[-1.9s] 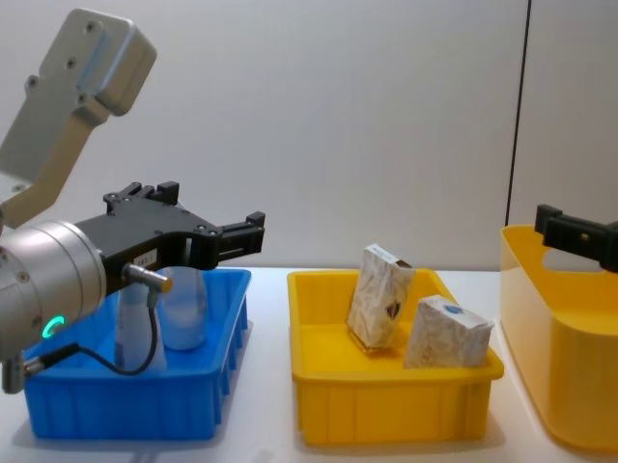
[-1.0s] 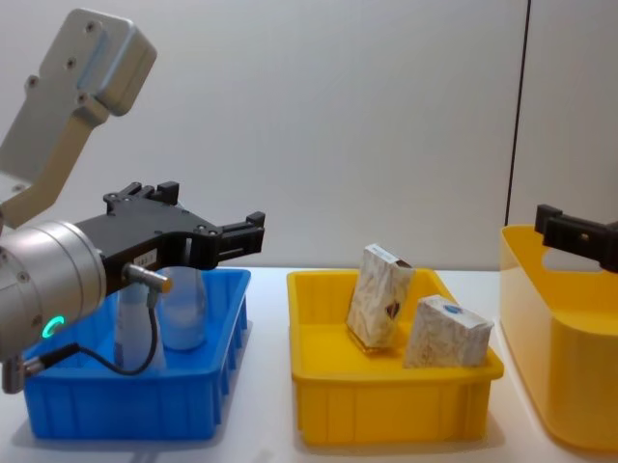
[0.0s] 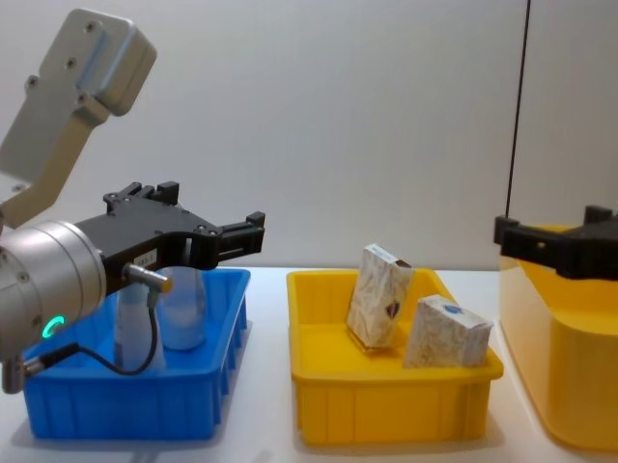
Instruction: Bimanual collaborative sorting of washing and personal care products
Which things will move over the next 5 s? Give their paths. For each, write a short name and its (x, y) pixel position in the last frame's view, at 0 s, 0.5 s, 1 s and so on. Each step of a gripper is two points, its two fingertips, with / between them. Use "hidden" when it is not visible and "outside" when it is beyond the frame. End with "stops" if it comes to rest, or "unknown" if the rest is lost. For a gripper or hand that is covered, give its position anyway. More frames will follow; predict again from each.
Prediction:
white marbled carton: (446, 353) (446, 353) (446, 353) (446, 353) (446, 353) (446, 353) (437, 353) (423, 353) (422, 315) (421, 277) (462, 227)
right gripper: (500, 229)/(590, 215) (474, 275)/(562, 265) (451, 310)/(536, 302) (435, 326)/(516, 319) (426, 331)/(503, 322) (414, 332)/(488, 320) (396, 335)/(463, 320) (401, 339)/(441, 328) (402, 299)/(443, 290) (403, 259)/(444, 252) (445, 208)/(486, 203)

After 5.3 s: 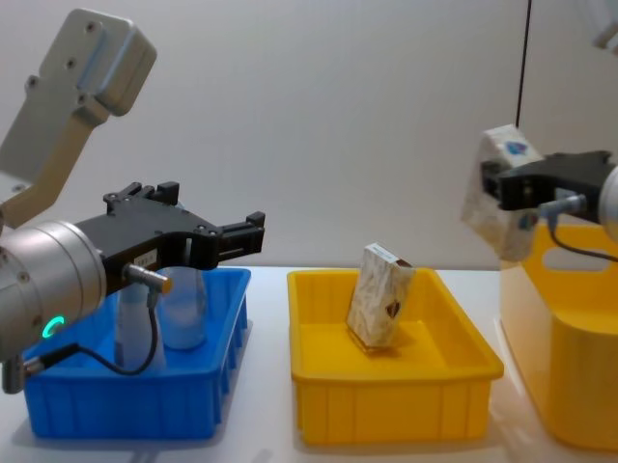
white marbled carton: (503, 192) (572, 214) (615, 253) (591, 340) (585, 357) stops
left gripper: (171, 190)/(258, 222) (171, 190)/(258, 222) (171, 190)/(258, 222) (171, 190)/(258, 222) (169, 190)/(256, 222) (133, 190)/(223, 222) (89, 191)/(182, 222) (84, 215)/(174, 242) (88, 247)/(174, 273) (94, 277)/(173, 300) (106, 292)/(163, 309)
right gripper: (486, 174)/(527, 168) (560, 198)/(587, 192) (616, 240)/(616, 234) (600, 245)/(616, 237) (572, 225)/(616, 214) (558, 213)/(616, 202) (548, 205)/(616, 195) stops

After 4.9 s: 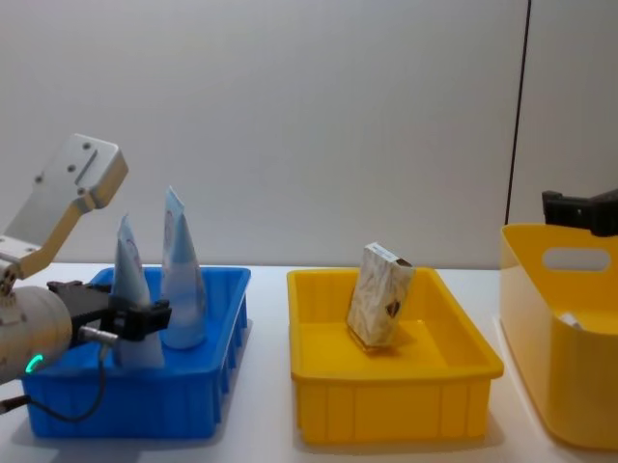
blue and white tube with red logo: (134, 311) (132, 310) (136, 280) (153, 206) (203, 152) (271, 120) (339, 88) (348, 87) (356, 87) (365, 87) (365, 87)
left gripper: (104, 291)/(164, 310) (114, 295)/(157, 306) (120, 266)/(157, 274) (136, 194)/(174, 202) (188, 138)/(226, 146) (259, 102)/(295, 110) (329, 67)/(364, 74) (338, 65)/(373, 73) (347, 63)/(381, 71) (356, 62)/(390, 69) (356, 62)/(390, 69)
right gripper: (547, 203)/(616, 193) (547, 203)/(616, 193) (547, 203)/(616, 193) (547, 203)/(616, 193) (547, 203)/(616, 193) (546, 203)/(616, 193) (546, 204)/(616, 193) (493, 205)/(562, 183) (441, 206)/(505, 172) (388, 207)/(449, 162) (374, 197)/(429, 147)

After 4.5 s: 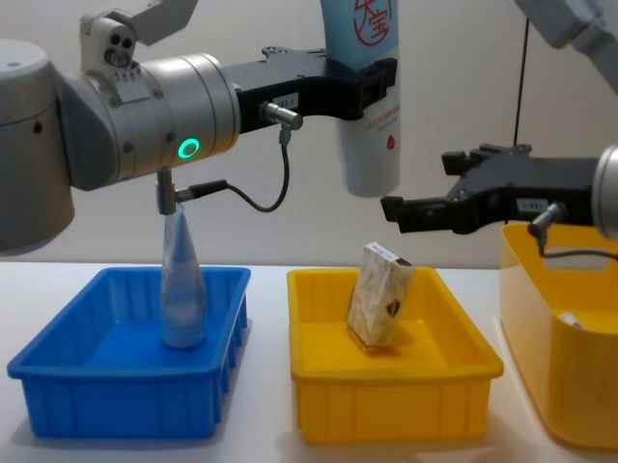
blue and white tube with red logo: (365, 87) (365, 87) (366, 87) (366, 87) (365, 87) (361, 92) (363, 98) (384, 104) (427, 111) (486, 126) (562, 165)
left gripper: (356, 62)/(390, 69) (356, 62)/(390, 69) (356, 62)/(390, 69) (356, 62)/(390, 69) (356, 62)/(390, 69) (346, 56)/(404, 72) (337, 51)/(415, 75) stops
right gripper: (388, 207)/(449, 162) (374, 197)/(429, 147) (359, 186)/(409, 131) (352, 175)/(399, 123) (343, 165)/(390, 121) (340, 159)/(377, 128) (349, 150)/(376, 133) (377, 149)/(398, 138) (419, 153)/(440, 143) (476, 166)/(498, 159) (550, 204)/(573, 197)

